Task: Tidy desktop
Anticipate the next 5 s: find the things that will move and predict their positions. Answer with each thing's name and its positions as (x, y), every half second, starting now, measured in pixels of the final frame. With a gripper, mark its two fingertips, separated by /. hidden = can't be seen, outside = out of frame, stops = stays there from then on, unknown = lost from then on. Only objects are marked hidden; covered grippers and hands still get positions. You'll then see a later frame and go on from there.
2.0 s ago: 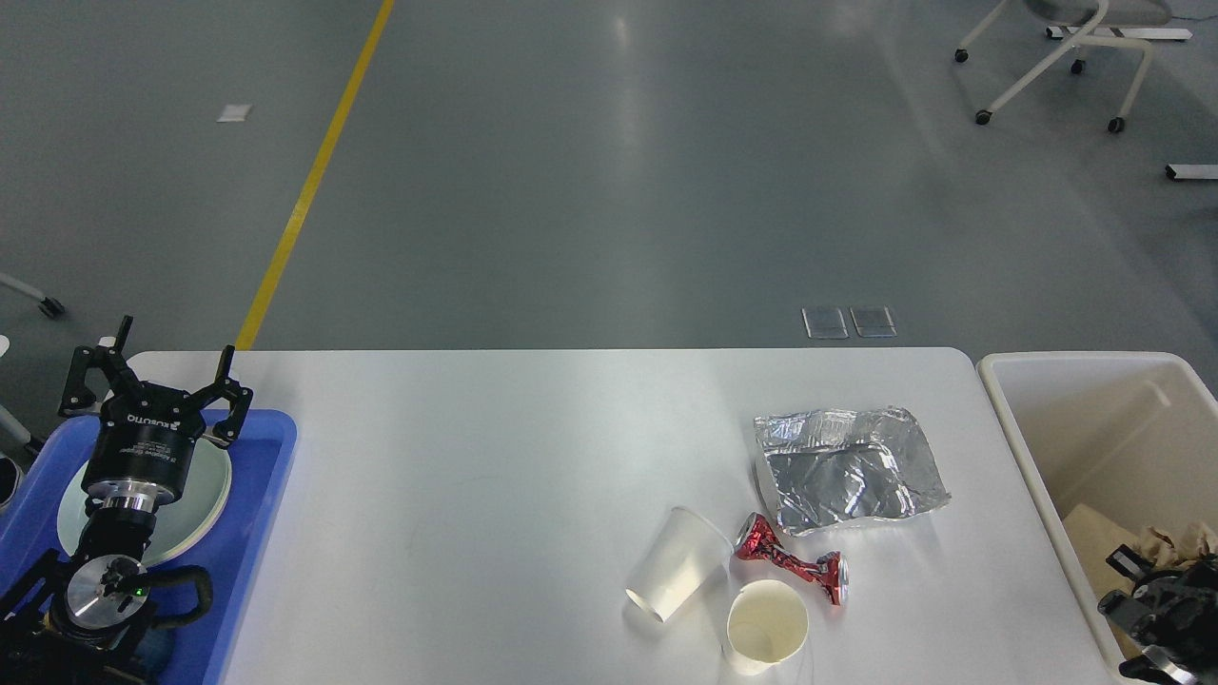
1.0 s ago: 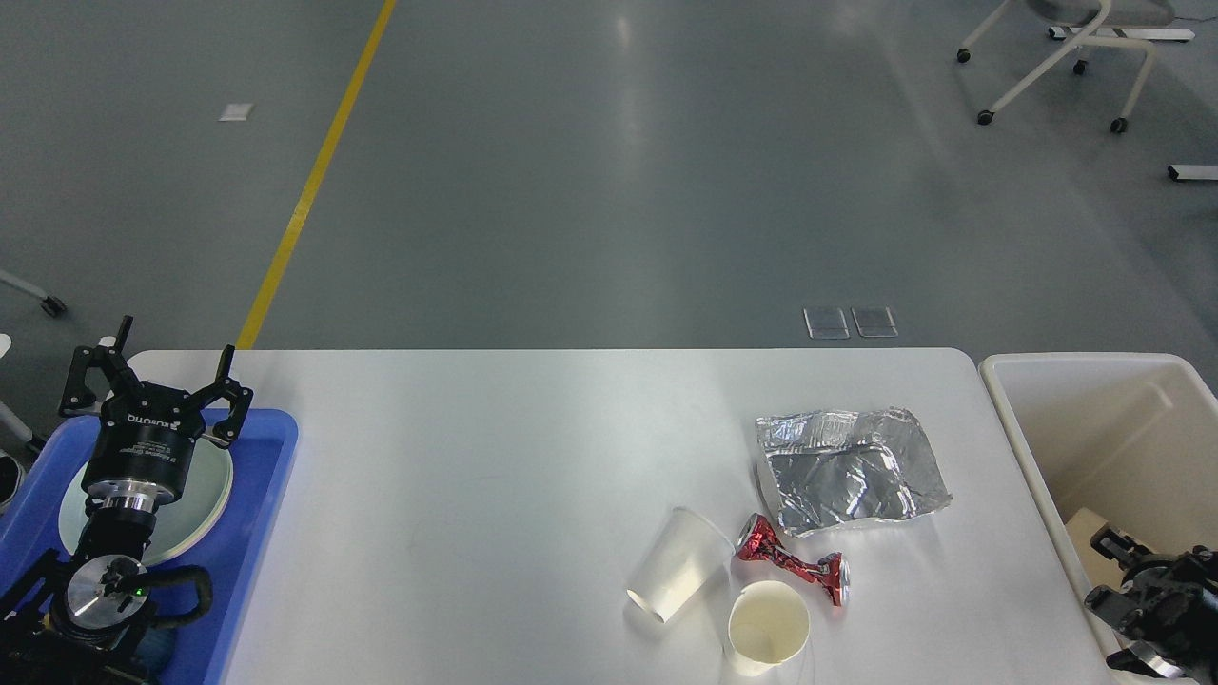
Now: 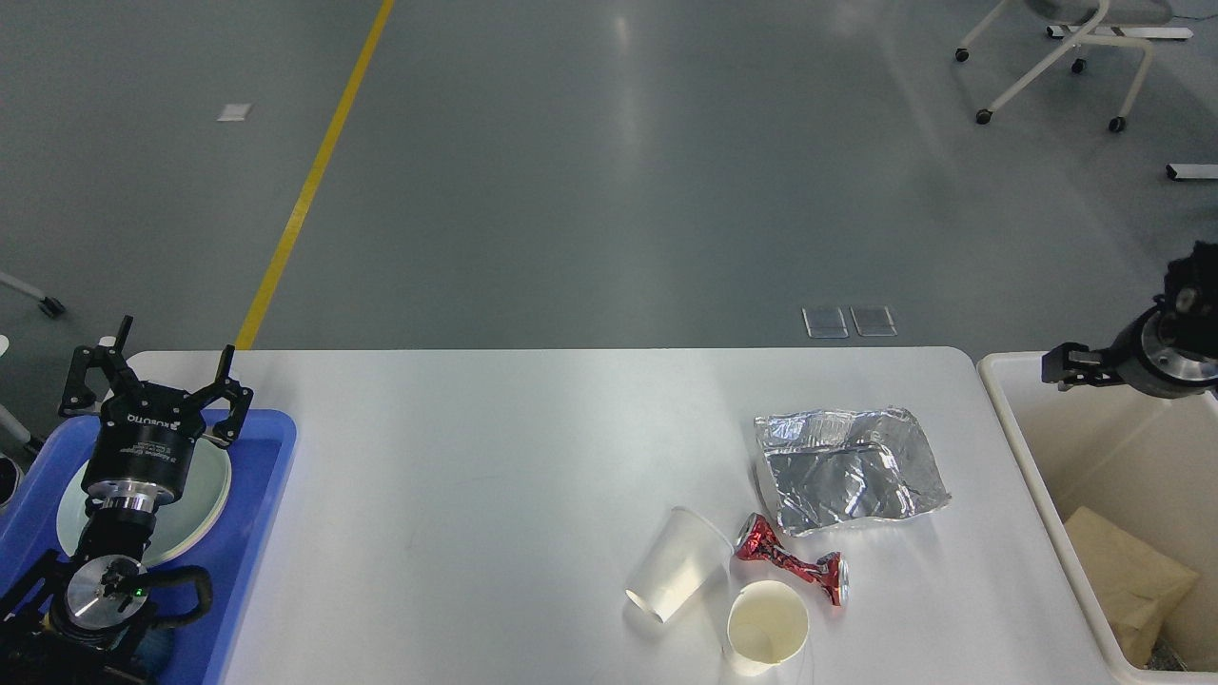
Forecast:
robot's right gripper: (1059, 375)/(1159, 378) (934, 349)/(1044, 339) (903, 385)/(1019, 365) (887, 379)/(999, 360) (795, 352)/(885, 367) (777, 363)/(832, 418) (799, 375)/(825, 441) (794, 381)/(825, 444) (792, 382)/(822, 444) (795, 395)/(816, 439) (802, 416)/(809, 430)

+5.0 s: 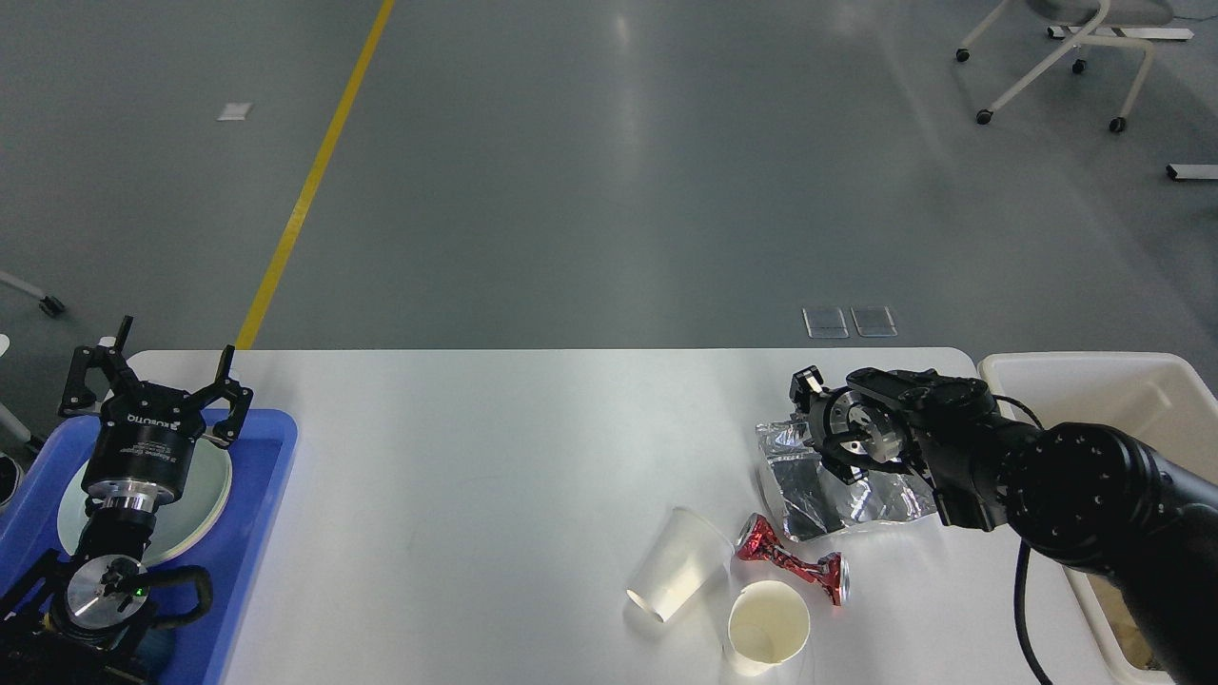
silver foil tray: (849, 474) (851, 472) (854, 469) (913, 423) (981, 363) (1040, 376) (1145, 409) (1209, 482) (1203, 555) (1189, 564) (1164, 593)
robot's right gripper: (802, 417)/(808, 429) (805, 422)/(805, 422) (805, 412)/(805, 412) (857, 361)/(857, 361) (901, 337)/(901, 337) (958, 383)/(958, 383) (1066, 416)/(1066, 416) outside (1186, 506)/(1186, 506) (1138, 522)/(1138, 522) (1101, 505)/(1168, 549)

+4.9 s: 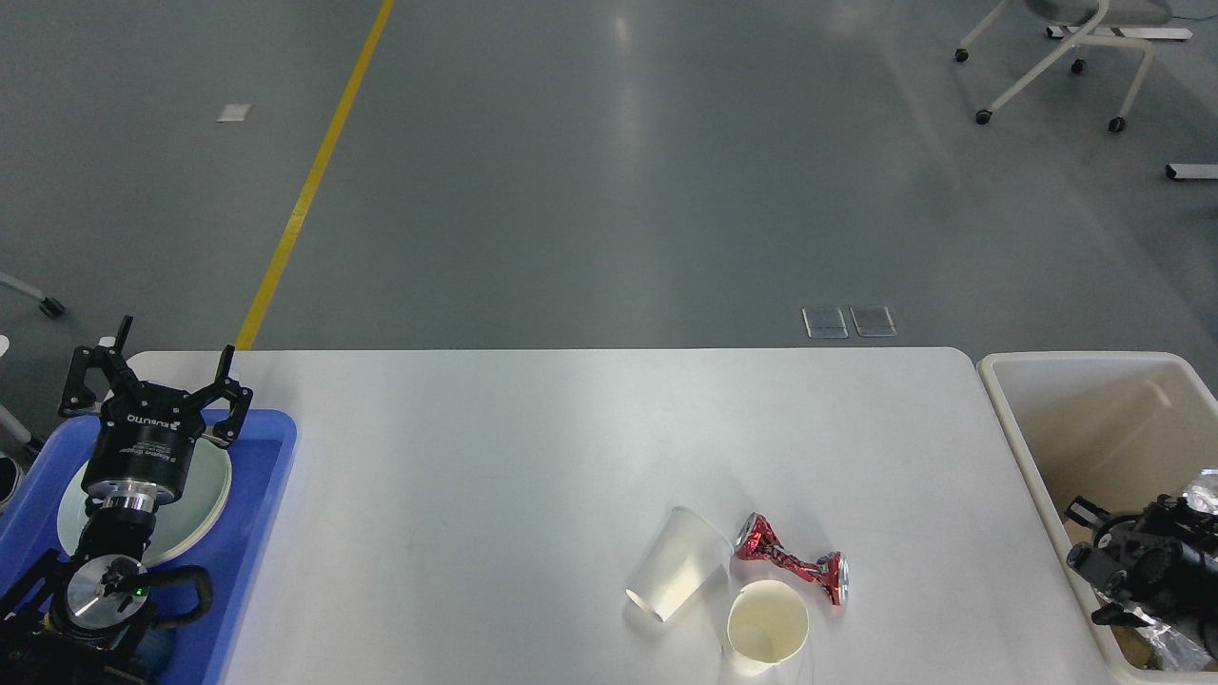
silver foil tray: (1180, 571) (1142, 576) (1116, 548) (1100, 540) stops
robot's right gripper: (1101, 512)/(1165, 553) (1097, 499)/(1166, 543) (1072, 466)/(1147, 514) (1042, 410)/(1135, 430) (963, 338)/(1070, 334) (890, 406)/(1012, 394) (875, 409)/(996, 400) (859, 439)/(969, 436) (782, 566)/(874, 572) (770, 617)/(854, 628) (776, 633)/(821, 646)

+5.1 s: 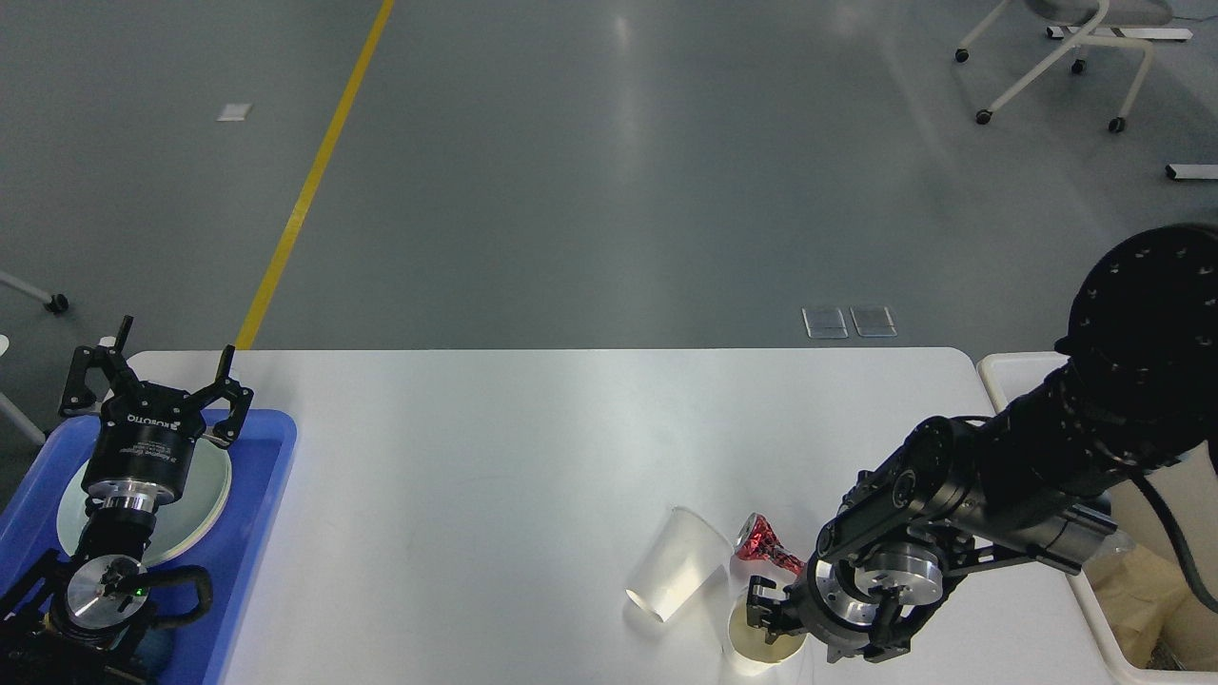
white paper cup: (767, 630) (769, 639) (784, 604) (834, 462) (949, 433) (1085, 425) (1145, 470) (1148, 523) (1132, 559) (1118, 586) (1109, 588)
robot's right gripper: (795, 640)/(800, 642) (794, 644)/(794, 644) (803, 605)/(803, 605) (854, 467)/(854, 467) (947, 434)/(947, 434) (1139, 436)/(1139, 436) (1196, 489)/(1196, 489) (1182, 566)/(1182, 566) (1143, 535)/outside (1143, 520)/outside (1101, 466)/(1193, 501)

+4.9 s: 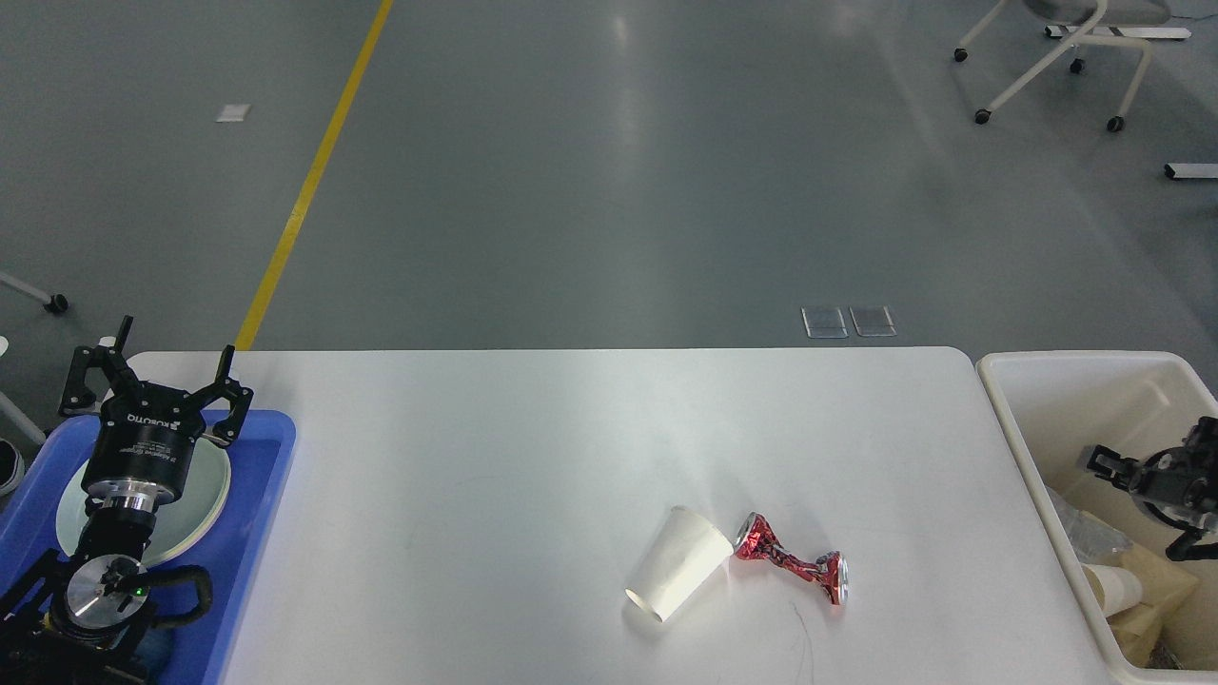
white paper cup: (678, 565) (678, 565) (678, 565) (678, 565) (678, 565) (678, 565) (678, 565) (678, 565) (678, 564) (679, 561) (712, 527)
robot's right gripper: (1116, 471)/(1205, 512) (988, 401)/(1085, 412) (910, 403)/(1030, 402) (878, 403)/(997, 411) (768, 397)/(864, 445) (618, 544)/(690, 597) (633, 532)/(689, 591) (644, 533)/(699, 586) (659, 555)/(690, 587) (673, 556)/(674, 558) (702, 524)/(702, 524)

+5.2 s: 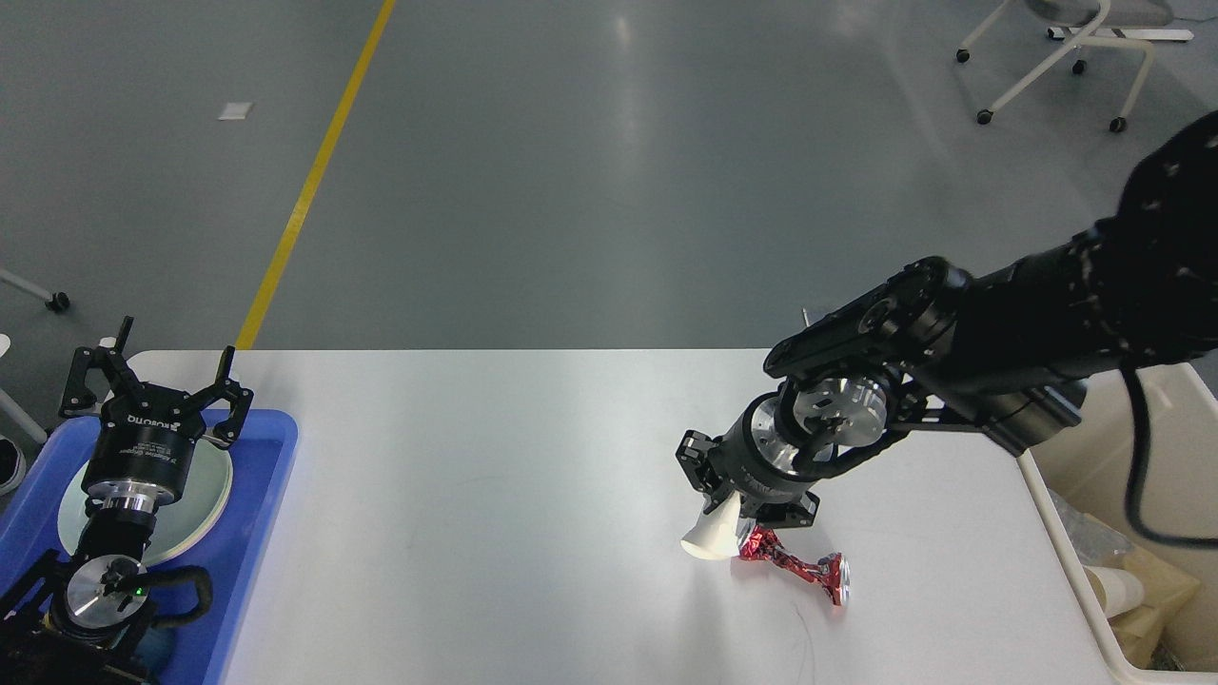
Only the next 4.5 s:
white paper cup: (725, 514) (845, 453) (982, 428) (1173, 433) (1182, 493) (1168, 545) (1146, 547) (1104, 544) hidden hidden
robot's right gripper: (714, 491)/(714, 491) (878, 433)/(878, 433) (952, 416)/(952, 416) (1171, 421)/(1171, 421) (1202, 511)/(1202, 511) (1161, 555)/(1161, 555) (1133, 522)/(1213, 575) (1129, 507)/(1208, 558) (1074, 429)/(1162, 460) (1013, 359)/(1118, 361)

